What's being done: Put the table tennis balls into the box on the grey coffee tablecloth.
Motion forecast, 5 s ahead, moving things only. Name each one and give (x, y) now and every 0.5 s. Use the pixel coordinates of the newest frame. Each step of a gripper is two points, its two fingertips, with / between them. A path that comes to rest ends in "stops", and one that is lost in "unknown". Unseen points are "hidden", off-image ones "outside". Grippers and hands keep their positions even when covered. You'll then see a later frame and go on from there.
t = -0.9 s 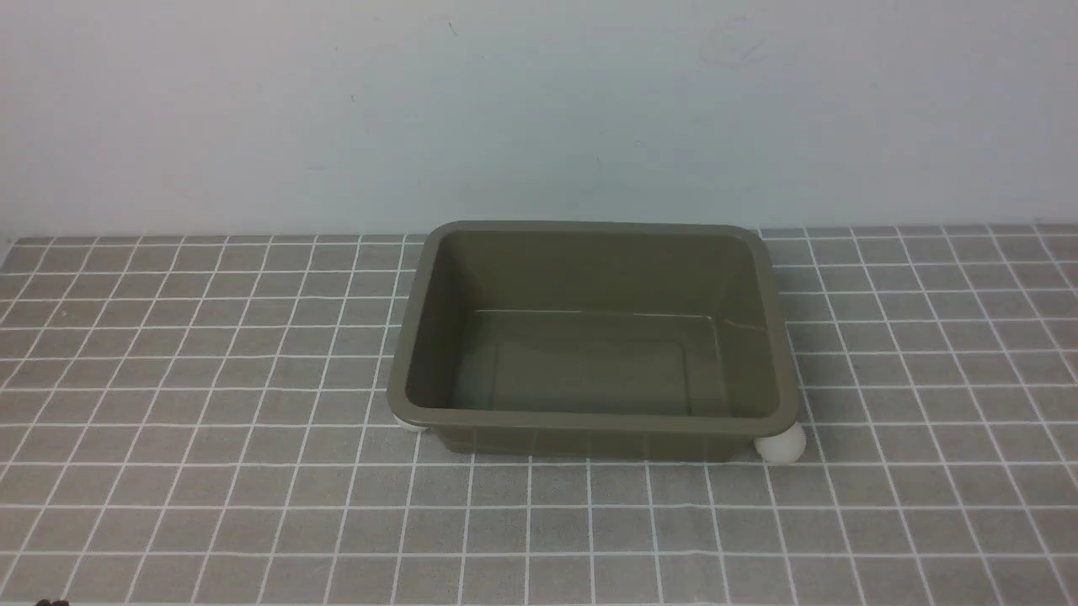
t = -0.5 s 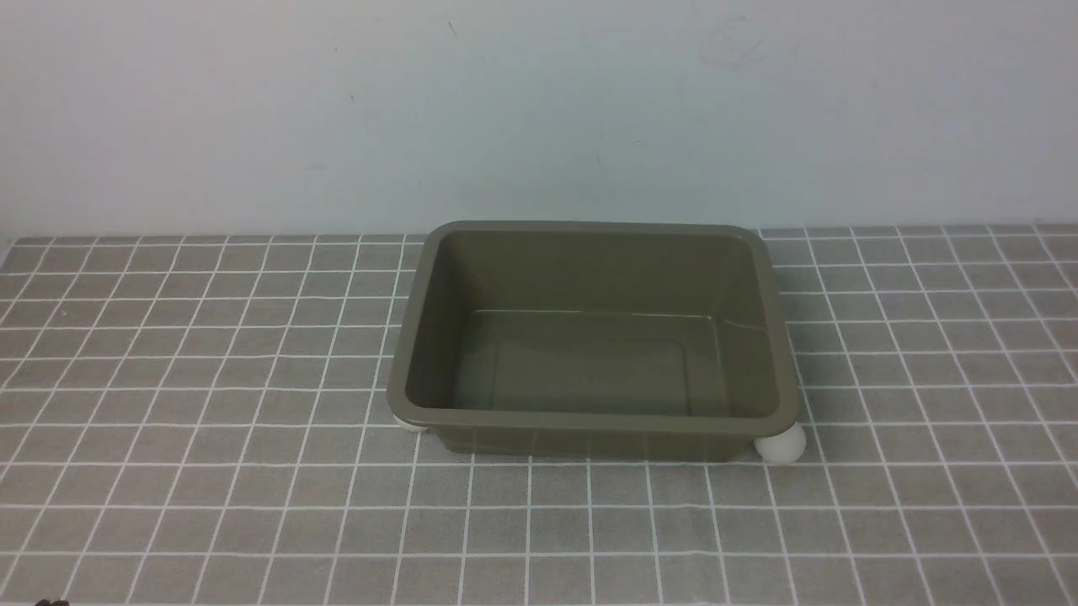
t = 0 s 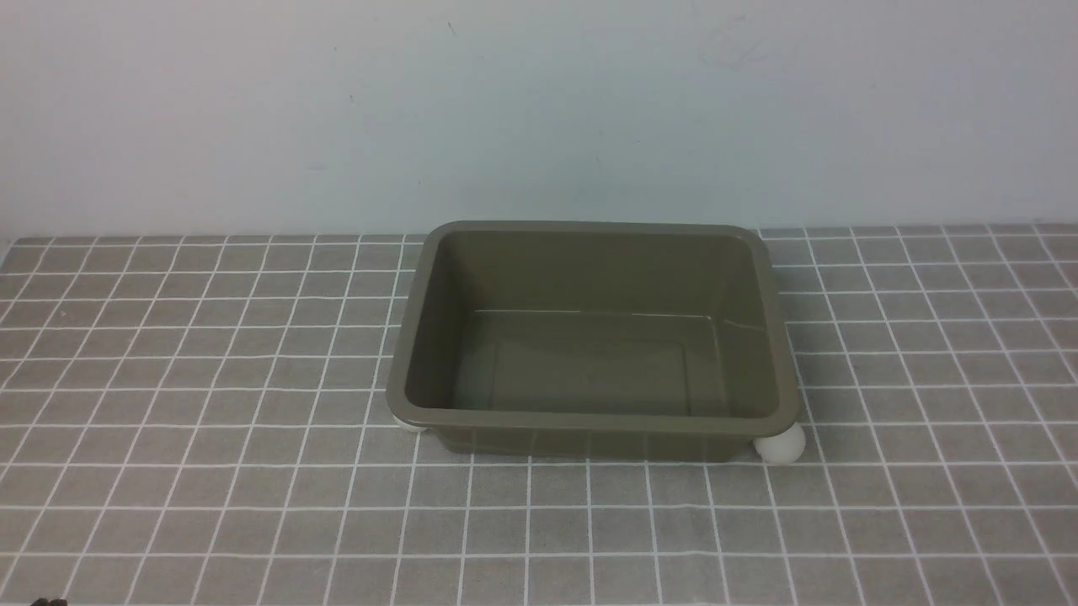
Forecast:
olive plastic box: (595, 338) (595, 338) (595, 338) (600, 338) (608, 338) (616, 338) (628, 339) (640, 341) (652, 342) stops
white table tennis ball: (414, 409) (414, 409) (414, 409) (414, 409) (414, 409) (414, 409) hidden hidden hidden (522, 397) (528, 401)
white table tennis ball: (780, 441) (780, 441) (780, 441) (805, 441) (847, 442) (889, 443) hidden hidden hidden hidden hidden
robot's left gripper: outside outside (108, 485)/(108, 485) (275, 422)/(275, 422) (377, 366)/(377, 366) (404, 355)/(411, 357) (392, 386)/(447, 395) (394, 415)/(429, 422) (443, 303)/(481, 310) (518, 340)/(559, 351) (491, 282)/(500, 284)

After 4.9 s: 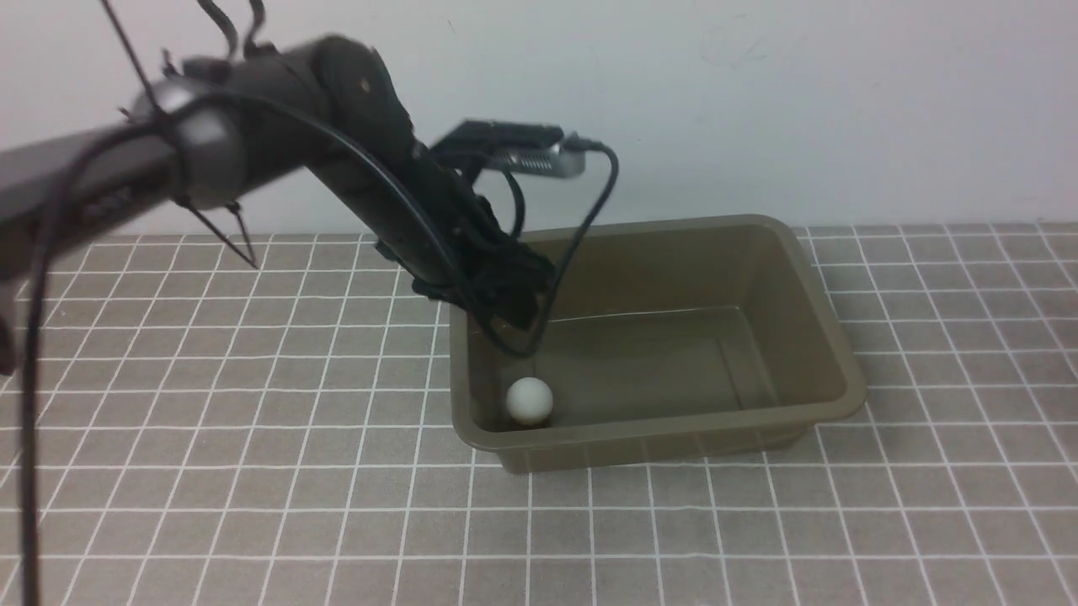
robot's left gripper: (499, 308)/(529, 316) (398, 170)/(398, 170) (246, 350)/(246, 350) (229, 361)/(229, 361) (249, 262)/(249, 262) (127, 388)/(127, 388) (110, 439)/(110, 439) outside stops
robot's right gripper: outside (912, 327)/(959, 337) (708, 242)/(772, 241) outside outside outside outside outside outside outside outside

